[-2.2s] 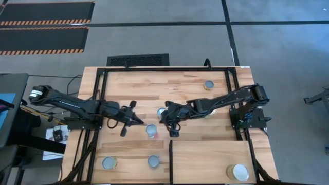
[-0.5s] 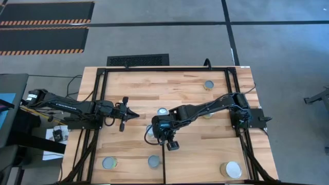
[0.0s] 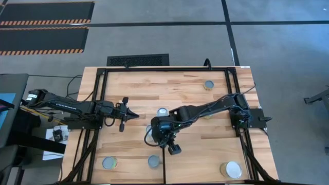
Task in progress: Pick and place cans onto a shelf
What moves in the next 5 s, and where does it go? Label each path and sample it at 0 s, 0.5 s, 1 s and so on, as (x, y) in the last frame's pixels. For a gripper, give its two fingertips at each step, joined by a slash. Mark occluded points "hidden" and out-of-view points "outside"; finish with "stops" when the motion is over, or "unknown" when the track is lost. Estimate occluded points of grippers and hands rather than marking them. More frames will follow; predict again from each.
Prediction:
wooden shelf: (205, 160) (205, 160) (205, 159) (205, 159) (207, 159) (211, 159) stops
large yellowish can with bright lid: (231, 170) (231, 170) (231, 169) (231, 169) (233, 169) (238, 170) stops
robot's left gripper: (139, 116)/(139, 116) (139, 116)/(139, 117) (139, 117)/(139, 117) (139, 117)/(139, 117) (139, 117)/(139, 117) (139, 117)/(139, 117) (139, 117)/(139, 117) (138, 117)/(138, 117) (136, 113)/(136, 113) stops
robot's right gripper: (160, 147)/(160, 146) (162, 144)/(162, 144) (161, 142)/(161, 141) (159, 142)/(159, 142) (162, 144)/(162, 144) (167, 143)/(167, 142) (169, 144)/(169, 143) (153, 134)/(153, 133) (149, 133)/(148, 130) (150, 136)/(148, 130) (151, 132)/(150, 127)

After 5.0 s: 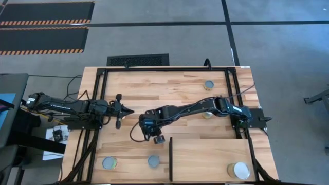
small pink can: hidden (162, 114) (163, 113) (166, 112) (168, 112) (171, 111) (173, 110) (192, 120) stops
robot's left gripper: (134, 112)/(134, 112) (134, 112)/(134, 112) (134, 112)/(134, 112) (134, 107)/(134, 107) (133, 103)/(133, 103) stops
robot's right gripper: (151, 132)/(150, 127) (153, 123)/(152, 118) (153, 123)/(153, 118) (154, 123)/(154, 123) (156, 117)/(156, 116) (157, 118)/(158, 111) (161, 116)/(161, 110) (162, 113)/(162, 112) (156, 110)/(156, 110) (168, 113)/(168, 109) (166, 110)/(166, 106)

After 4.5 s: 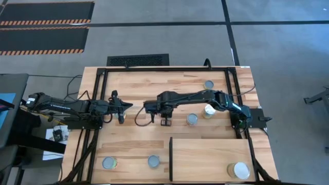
red labelled can: (162, 110) (162, 110) (162, 110) (161, 109) (157, 106) (154, 105) (152, 106) (150, 106) stops
robot's left gripper: (133, 105)/(133, 105) (133, 105)/(133, 105) (133, 105)/(133, 105) (133, 104)/(133, 105) (133, 105)/(133, 105) (133, 104)/(133, 105) (133, 104)/(133, 104) (133, 104)/(133, 104) (133, 103)/(133, 103) (139, 102)/(139, 102) (142, 102)/(142, 102)
robot's right gripper: (168, 113)/(168, 109) (166, 110)/(166, 106) (167, 114)/(167, 107) (165, 111)/(166, 106) (164, 113)/(164, 107) (161, 109)/(161, 103) (159, 111)/(159, 105) (157, 109)/(156, 104) stops

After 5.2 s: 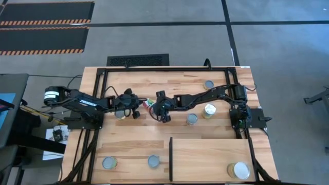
red labelled can: (150, 105) (150, 105) (144, 121) (149, 128) (152, 136) (156, 143) (157, 145) (156, 143) (154, 131) (153, 116) (153, 105)
robot's left gripper: (143, 102)/(143, 102) (144, 102)/(144, 103) (144, 104)/(144, 104) (144, 107)/(144, 107) (143, 123)/(142, 128) (152, 131)/(153, 142) (155, 137)/(157, 148) (154, 135)/(154, 143) (150, 125)/(150, 133) (150, 103)/(150, 110) (152, 102)/(152, 108)
robot's right gripper: (155, 109)/(154, 104) (156, 110)/(154, 105) (154, 111)/(153, 109) (156, 107)/(156, 107) (161, 110)/(161, 110) (172, 105)/(172, 104) (176, 95)/(176, 95) (177, 95)/(177, 94) (177, 93)/(177, 93) (166, 103)/(165, 99) (159, 110)/(158, 103)

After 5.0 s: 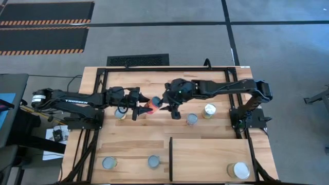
red labelled can: (153, 105) (153, 104) (172, 120) (192, 135) (203, 146) (210, 155) (216, 164) (220, 168) stops
robot's left gripper: (152, 102)/(152, 108) (152, 100)/(152, 108) (146, 95)/(146, 104) (144, 99)/(145, 103) (144, 100)/(144, 101) (144, 100)/(144, 101) (144, 100)/(144, 101) (144, 100)/(144, 101) (143, 101)/(143, 102) stops
robot's right gripper: (159, 110)/(158, 103) (158, 106)/(158, 106) (168, 109)/(168, 109) (195, 131)/(195, 131) (209, 154)/(209, 153) (217, 168)/(217, 167) (220, 170)/(220, 169) (220, 174)/(222, 170) (216, 172)/(217, 168) (182, 146)/(182, 145) (165, 125)/(165, 125)

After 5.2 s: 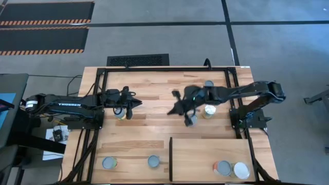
green and yellow can: (120, 114) (120, 114) (120, 114) (120, 114) (120, 114) (128, 112) (151, 119) (177, 129) (193, 139) (193, 149) (193, 154)
robot's left gripper: (142, 102)/(142, 103) (139, 99)/(140, 100) (127, 101)/(128, 101) (121, 110)/(125, 113) (121, 114)/(126, 117) (129, 114)/(129, 114) (141, 111)/(141, 111) (177, 120)/(177, 120) (182, 142)/(182, 142) (187, 152)/(187, 152) (189, 157)/(189, 157)
robot's right gripper: (167, 115)/(167, 115) (168, 86)/(168, 86) (167, 83)/(167, 83) (165, 89)/(165, 89) (165, 90)/(165, 90) (165, 89)/(165, 89) (174, 80)/(174, 80) (176, 79)/(176, 79) (183, 75)/(183, 74) (195, 80)/(195, 80) (194, 89)/(194, 89)

